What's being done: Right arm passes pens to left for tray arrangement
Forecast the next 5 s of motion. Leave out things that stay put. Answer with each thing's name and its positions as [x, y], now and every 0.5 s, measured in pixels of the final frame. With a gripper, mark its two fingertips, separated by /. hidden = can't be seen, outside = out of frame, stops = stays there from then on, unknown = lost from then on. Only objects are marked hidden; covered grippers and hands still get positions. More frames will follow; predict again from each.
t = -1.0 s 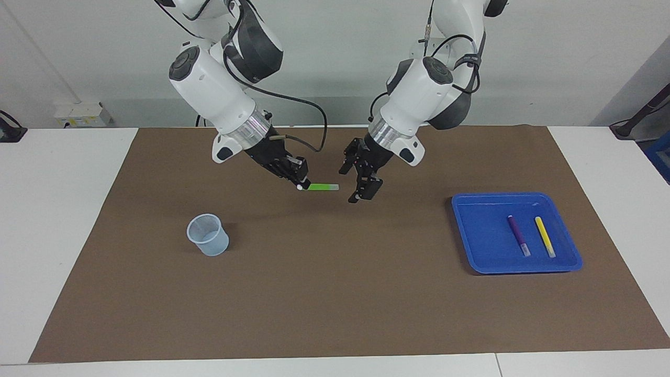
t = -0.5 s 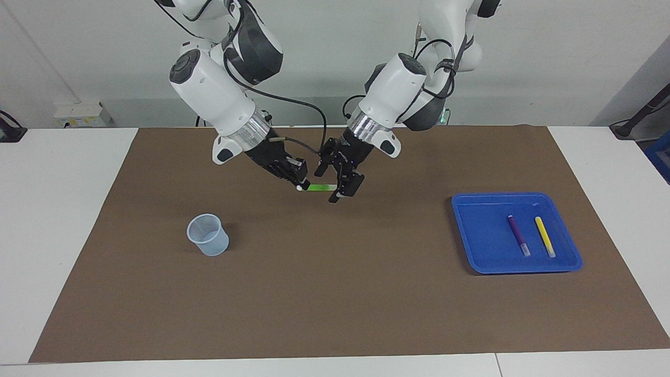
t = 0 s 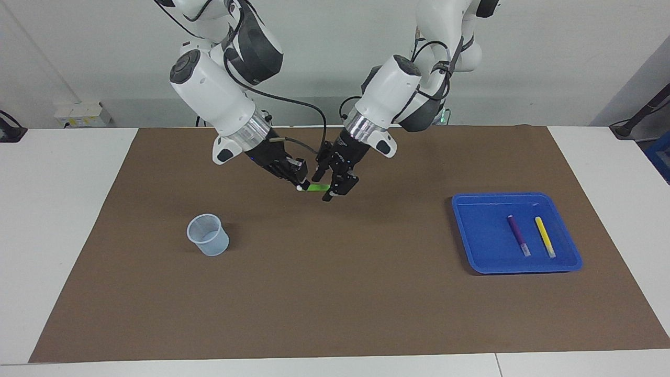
green pen: [317, 187] [317, 188] [319, 190] [334, 195] [370, 202] [417, 208] [453, 216] [480, 227] [493, 237] stops
robot's left gripper: [326, 201]/[315, 182] [321, 197]/[316, 189] [321, 197]/[318, 192] [331, 201]/[328, 196] [369, 209]/[368, 204] [415, 215]/[416, 211] [461, 217]/[464, 215] [488, 224]/[494, 223] [489, 242]/[495, 242] stops
robot's right gripper: [302, 186]/[307, 187] [302, 186]/[307, 187] [302, 186]/[307, 187] [292, 184]/[312, 187] [251, 189]/[281, 190] [188, 184]/[221, 181] [167, 175]/[203, 173] [171, 172]/[207, 170] [164, 157]/[201, 155] [169, 151]/[205, 148] [175, 148]/[211, 144]

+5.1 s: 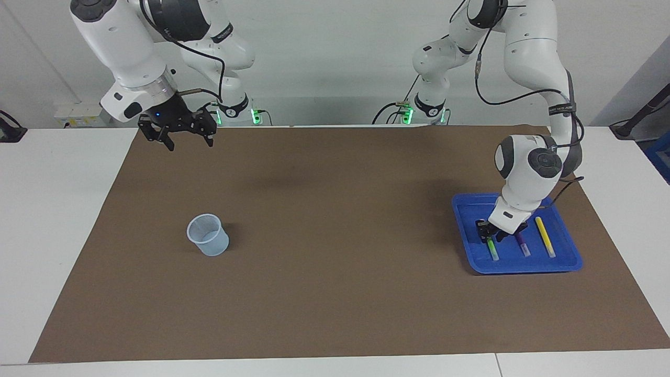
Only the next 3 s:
robot's left gripper: [485, 242]/[499, 241] [488, 242]/[508, 240] [491, 212]/[521, 207] [487, 163]/[519, 158] [472, 135]/[507, 132] [469, 141]/[504, 139] [472, 141]/[507, 139]

